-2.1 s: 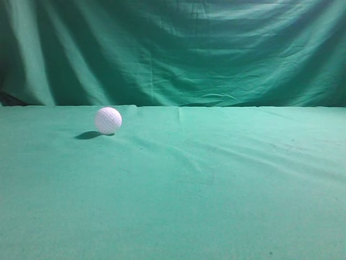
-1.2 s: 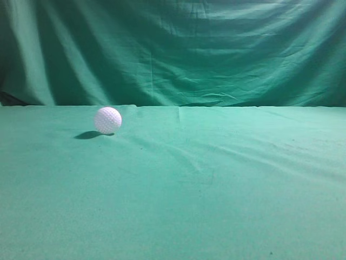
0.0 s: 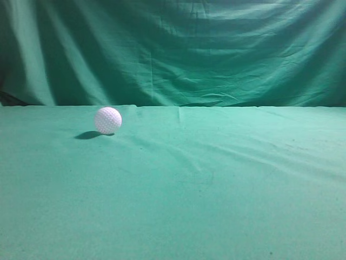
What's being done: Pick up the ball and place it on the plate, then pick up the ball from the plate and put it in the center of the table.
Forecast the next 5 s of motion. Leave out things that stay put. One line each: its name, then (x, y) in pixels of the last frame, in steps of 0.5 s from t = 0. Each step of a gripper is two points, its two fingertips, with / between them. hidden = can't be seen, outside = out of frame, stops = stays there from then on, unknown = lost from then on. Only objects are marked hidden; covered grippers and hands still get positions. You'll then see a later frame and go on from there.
white dimpled ball: (108, 120) (108, 120) (108, 120) (108, 120) (108, 120) (108, 120) (103, 115) (49, 49) hidden hidden hidden
left gripper: outside outside outside (78, 41)/(88, 36) (86, 80)/(115, 80) (92, 106)/(119, 108) (92, 121)/(113, 123) (35, 58)/(60, 55) outside outside outside

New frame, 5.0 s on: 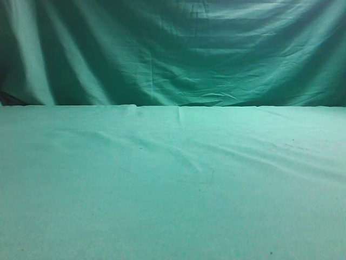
white dimpled ball: hidden hidden hidden (153, 141) (213, 144) (238, 143) (244, 143) (244, 143) (244, 143) (205, 132) (146, 117)
right gripper: outside outside outside outside outside outside outside outside (224, 158)/(268, 148) (186, 146)/(226, 139) (130, 129)/(164, 125)

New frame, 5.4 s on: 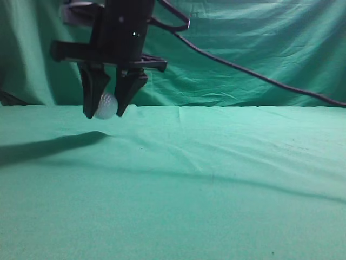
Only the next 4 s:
white dimpled ball: (104, 106) (107, 114) (109, 120) stops
right gripper: (89, 116)/(119, 115) (97, 60)/(121, 61) outside outside outside outside outside outside outside

